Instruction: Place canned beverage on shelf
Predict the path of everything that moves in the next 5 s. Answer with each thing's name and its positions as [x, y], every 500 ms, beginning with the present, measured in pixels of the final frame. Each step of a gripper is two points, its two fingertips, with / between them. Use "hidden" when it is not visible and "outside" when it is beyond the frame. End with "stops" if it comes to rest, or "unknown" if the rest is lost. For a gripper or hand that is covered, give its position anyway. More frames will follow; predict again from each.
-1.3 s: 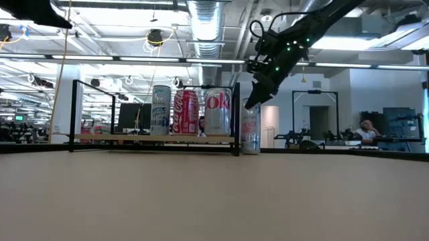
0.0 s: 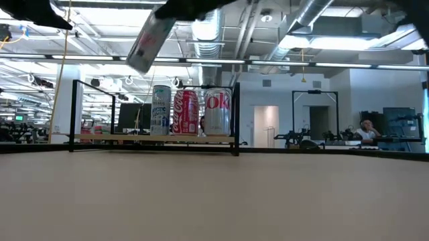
white Celsius Peach Vibe can: [151, 39] [153, 61] [154, 83] [155, 104] [155, 104] [155, 104] [155, 104] [155, 104] [155, 104] [155, 104] [144, 96]
robot's left gripper: [64, 23]/[74, 28] [64, 24]/[74, 29] [64, 24]/[73, 29] [64, 24]/[73, 29] [97, 34]/[102, 27] [152, 62]/[156, 57] [155, 73]/[161, 69] [152, 76]/[160, 71] [155, 82]/[164, 77] [158, 86]/[165, 82] [155, 81]/[158, 78]
robot's right gripper: [158, 22]/[167, 25] [148, 71]/[155, 73] [155, 86]/[161, 87] [153, 85]/[162, 87] [181, 66]/[187, 73] [234, 47]/[237, 58] [254, 39]/[255, 49] [267, 64]/[270, 70] [266, 80]/[270, 87] [266, 78]/[267, 86] [266, 76]/[267, 83]

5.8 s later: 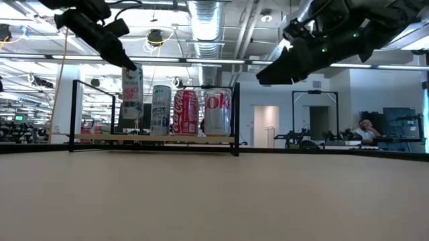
white Celsius Peach Vibe can: [133, 92] [129, 101] [128, 105] stops
robot's left gripper: [138, 69]/[137, 67] [135, 77]/[136, 76] [135, 85]/[136, 83] [135, 87]/[136, 84] [135, 83]/[136, 80] [143, 56]/[145, 51] [161, 41]/[159, 31] [156, 67]/[156, 66] [141, 91]/[141, 91] [134, 108]/[134, 108] [132, 108]/[132, 108]

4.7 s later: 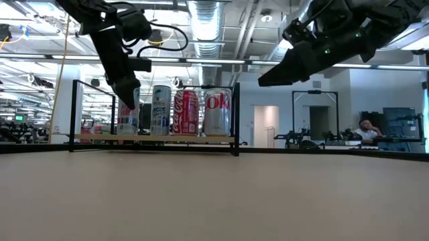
robot's left gripper: [134, 108]/[134, 108] [131, 108]/[131, 108] [131, 115]/[131, 115] [128, 115]/[128, 115] [131, 116]/[131, 116] [127, 114]/[127, 114] [133, 107]/[133, 107] [116, 100]/[116, 100] [114, 104]/[114, 104] [113, 102]/[113, 102] [116, 100]/[116, 100]

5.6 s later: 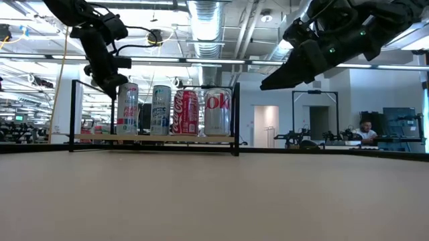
robot's left gripper: [115, 99]/[115, 99] [114, 90]/[114, 90] [123, 100]/[123, 100] [123, 103]/[123, 103] [120, 109]/[120, 109] [119, 108]/[119, 108] [119, 108]/[119, 108] [116, 86]/[116, 86] [106, 19]/[106, 19] outside outside
robot's right gripper: [259, 93]/[258, 97] [259, 93]/[258, 98] [259, 92]/[258, 96] [259, 92]/[258, 96] [259, 92]/[258, 96] [259, 92]/[258, 96] [259, 92]/[258, 96] [258, 91]/[258, 97] [261, 78]/[256, 88] [268, 63]/[257, 78] [268, 65]/[255, 74]

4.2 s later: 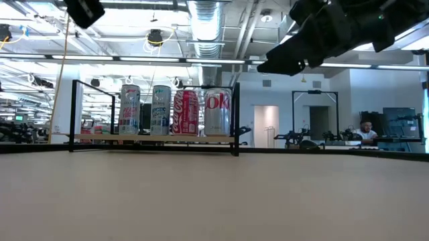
robot's right gripper: [263, 68]/[255, 80] [272, 61]/[258, 76] [260, 65]/[252, 72] [253, 39]/[247, 50] [254, 48]/[247, 54] stops

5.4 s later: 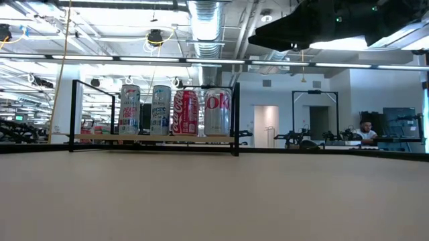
white Celsius Peach Vibe can: hidden [65, 76] [102, 97] [89, 99] [95, 104] [90, 109] [85, 114] [91, 115] [92, 115] stops
robot's left gripper: outside [64, 59]/[74, 43] [83, 76]/[97, 67] [80, 75]/[97, 62] [80, 78]/[95, 66] [82, 82]/[94, 71] [83, 82]/[93, 69] [125, 63]/[133, 55] [125, 14]/[132, 4] outside outside
robot's right gripper: [253, 43]/[247, 50] [253, 49]/[247, 54] [252, 52]/[247, 57] [252, 52]/[247, 56] [252, 52]/[247, 56] [252, 52]/[247, 56] [252, 52]/[247, 56] [252, 52]/[247, 56] [256, 44]/[247, 53] [232, 28]/[227, 46] [133, 58]/[145, 67]

